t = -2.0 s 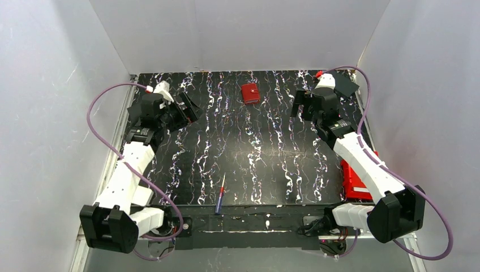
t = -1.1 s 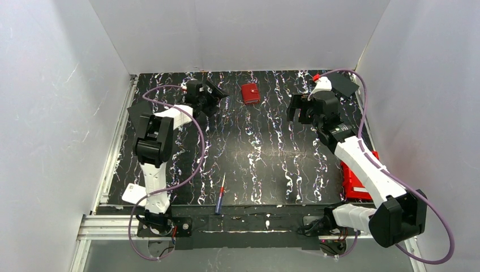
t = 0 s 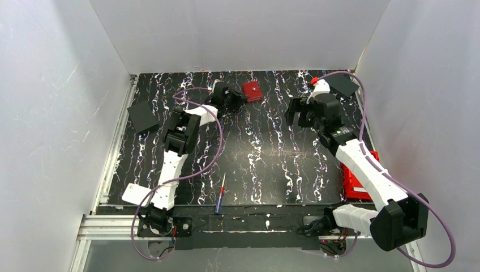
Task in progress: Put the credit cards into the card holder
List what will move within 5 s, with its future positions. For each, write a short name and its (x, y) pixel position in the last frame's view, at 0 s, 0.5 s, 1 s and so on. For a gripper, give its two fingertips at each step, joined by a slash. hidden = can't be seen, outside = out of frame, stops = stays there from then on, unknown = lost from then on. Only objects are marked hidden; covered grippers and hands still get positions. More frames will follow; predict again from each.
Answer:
red card holder: (252, 91) (247, 109) (242, 153) (242, 154) (244, 153) (249, 149) (254, 145) stops
robot's left gripper: (246, 98)/(247, 98) (241, 115)/(242, 115) (234, 159)/(234, 158) (235, 159)/(235, 159) (234, 158)/(234, 158) (232, 159)/(233, 159) (246, 148)/(246, 148) (249, 146)/(249, 146) (239, 148)/(251, 145) (245, 143)/(259, 142) (243, 145)/(257, 145)
robot's right gripper: (286, 112)/(308, 112) (274, 123)/(294, 122) (251, 148)/(270, 144) (242, 148)/(251, 146) (247, 148)/(249, 148) (267, 151)/(267, 151) (260, 140)/(275, 140) (272, 142)/(273, 142) (268, 135)/(268, 135) stops

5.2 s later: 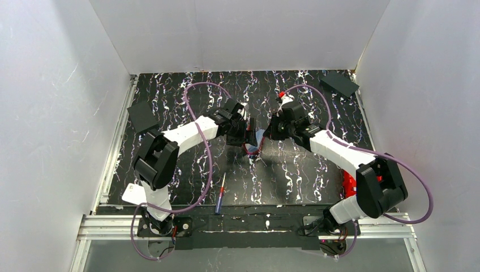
robot's left gripper: (243, 145)/(257, 145) (245, 145)/(255, 145) (244, 149)/(251, 149) (246, 156)/(247, 156) (250, 157)/(250, 157) (243, 141)/(254, 144) (250, 142)/(259, 151) (252, 140)/(261, 148) (253, 143)/(258, 147) (252, 143)/(259, 150) (258, 148)/(264, 153)
robot's right gripper: (265, 134)/(265, 134) (266, 133)/(266, 133) (272, 139)/(272, 139) (267, 135)/(267, 135) (275, 140)/(275, 140) (272, 137)/(272, 137) stops

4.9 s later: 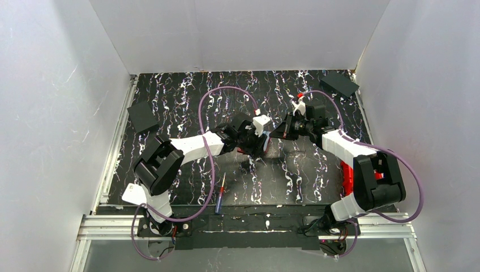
robot's left gripper: (259, 148)/(263, 153) (258, 147)/(260, 149) (249, 145)/(253, 147) (241, 136)/(254, 142) (255, 141)/(263, 147) (254, 143)/(264, 148) (256, 144)/(262, 147) (252, 142)/(255, 144) (250, 139)/(254, 140) (252, 132)/(258, 134) (254, 136)/(261, 138)

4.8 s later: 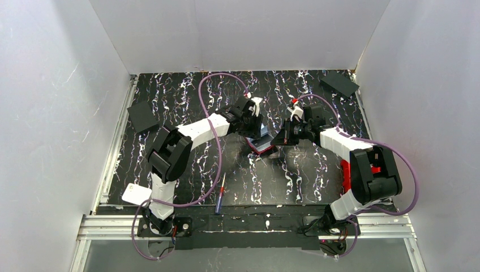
robot's left gripper: (254, 135)/(260, 137) (252, 136)/(262, 139) (250, 135)/(261, 138) (245, 132)/(257, 134) (248, 135)/(258, 136) (256, 139)/(264, 140) (255, 139)/(265, 141) (256, 142)/(267, 148) (256, 141)/(267, 147) (259, 143)/(265, 146) (261, 142)/(263, 143)

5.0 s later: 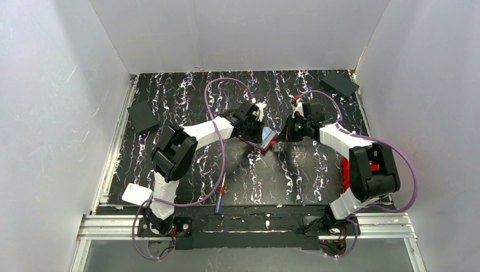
robot's left gripper: (259, 141)/(261, 141) (256, 140)/(257, 140) (253, 138)/(254, 138) (248, 135)/(249, 135) (240, 132)/(249, 131) (249, 139)/(251, 138) (245, 138)/(253, 136) (249, 133)/(260, 134) (250, 147)/(261, 151) stops
robot's right gripper: (278, 139)/(278, 139) (278, 139)/(278, 139) (282, 136)/(288, 137) (260, 127)/(262, 127) (248, 134)/(249, 134) (255, 123)/(256, 123) (259, 115)/(270, 117) (335, 130)/(354, 144) (367, 166)/(383, 185) (359, 175)/(371, 193) (361, 181)/(369, 196)

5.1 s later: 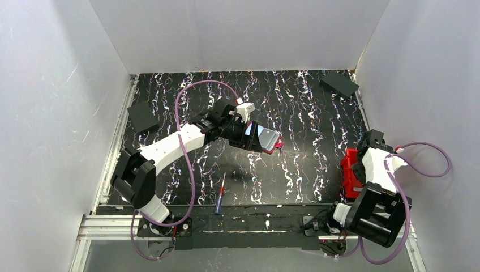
robot's right gripper: (360, 179)/(369, 195) (361, 181)/(368, 193) (360, 185)/(366, 195) (362, 189)/(365, 195) (363, 190)/(365, 195) (363, 190)/(366, 197) (359, 183)/(368, 199) (361, 188)/(365, 197) (359, 182)/(366, 197) (362, 157)/(371, 172) (355, 160)/(365, 175)

